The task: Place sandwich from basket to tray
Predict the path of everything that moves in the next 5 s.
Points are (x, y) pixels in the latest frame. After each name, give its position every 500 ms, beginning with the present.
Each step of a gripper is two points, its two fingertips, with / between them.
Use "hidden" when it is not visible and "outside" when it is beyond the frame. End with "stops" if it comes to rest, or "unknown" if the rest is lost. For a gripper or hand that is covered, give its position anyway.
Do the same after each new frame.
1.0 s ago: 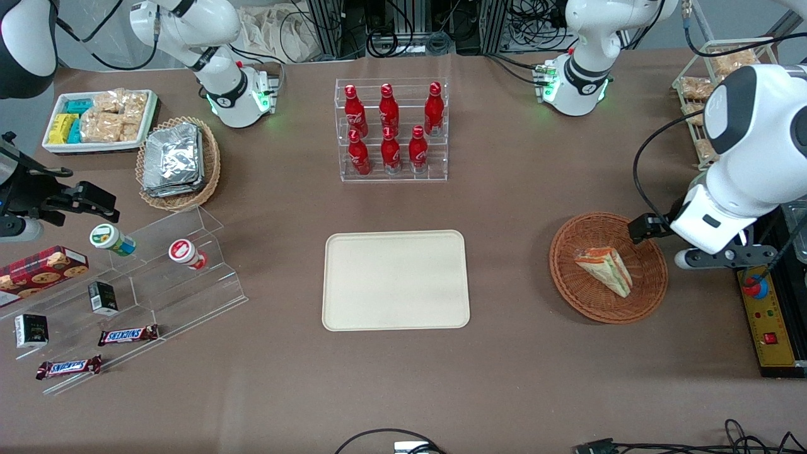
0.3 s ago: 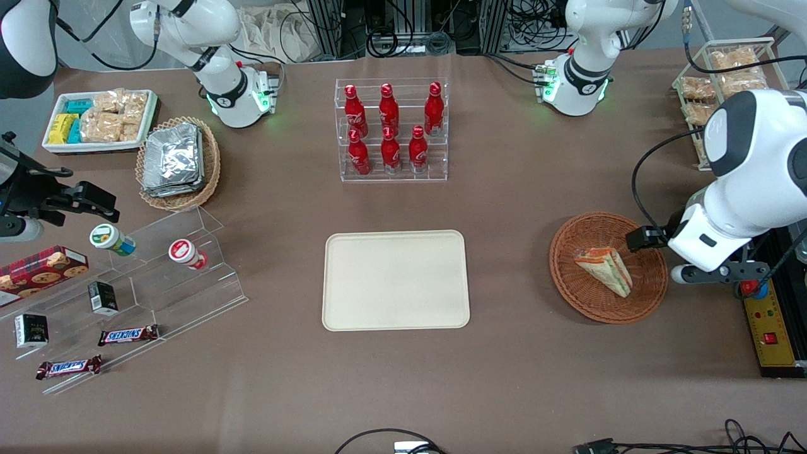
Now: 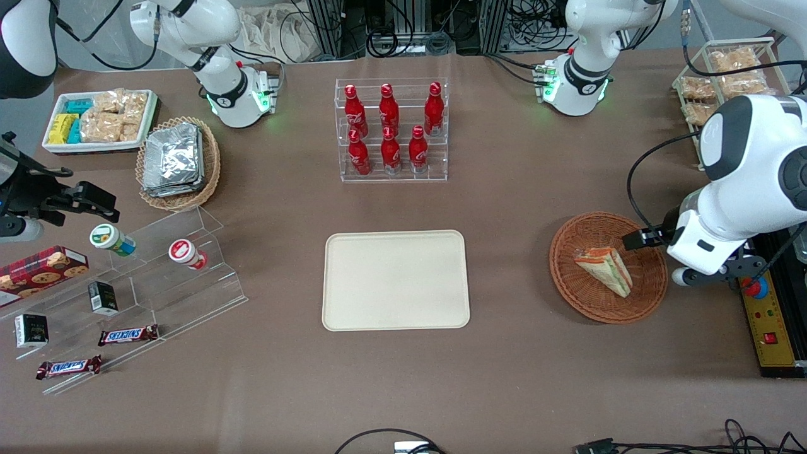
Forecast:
wrapped triangular sandwich: (605, 269) (605, 269) (605, 269) (605, 269) (606, 269) (620, 274) (560, 273) hidden hidden hidden hidden
gripper: (630, 246)/(674, 235) (617, 255)/(651, 233) (607, 267)/(636, 243) (608, 272)/(632, 249) (604, 275)/(623, 257) (623, 276)/(632, 271) (578, 276)/(585, 275) (476, 259)/(482, 259) (453, 272)/(458, 272) stops

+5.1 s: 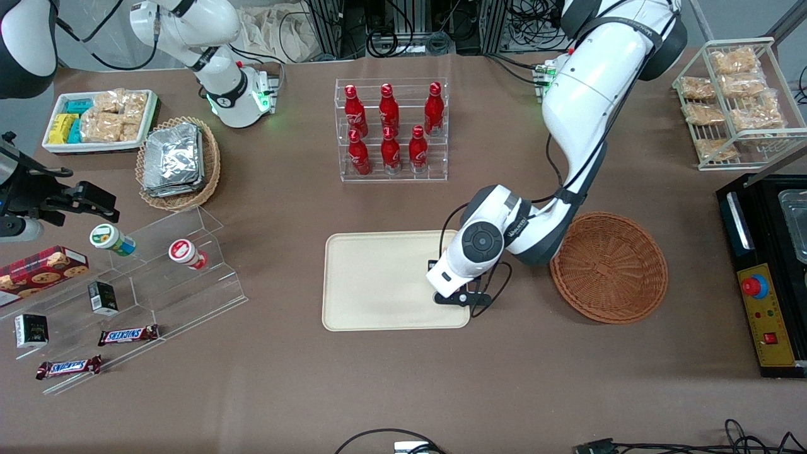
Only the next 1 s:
gripper: (445, 274)/(460, 274) (444, 262)/(480, 263) (500, 213)/(540, 212)

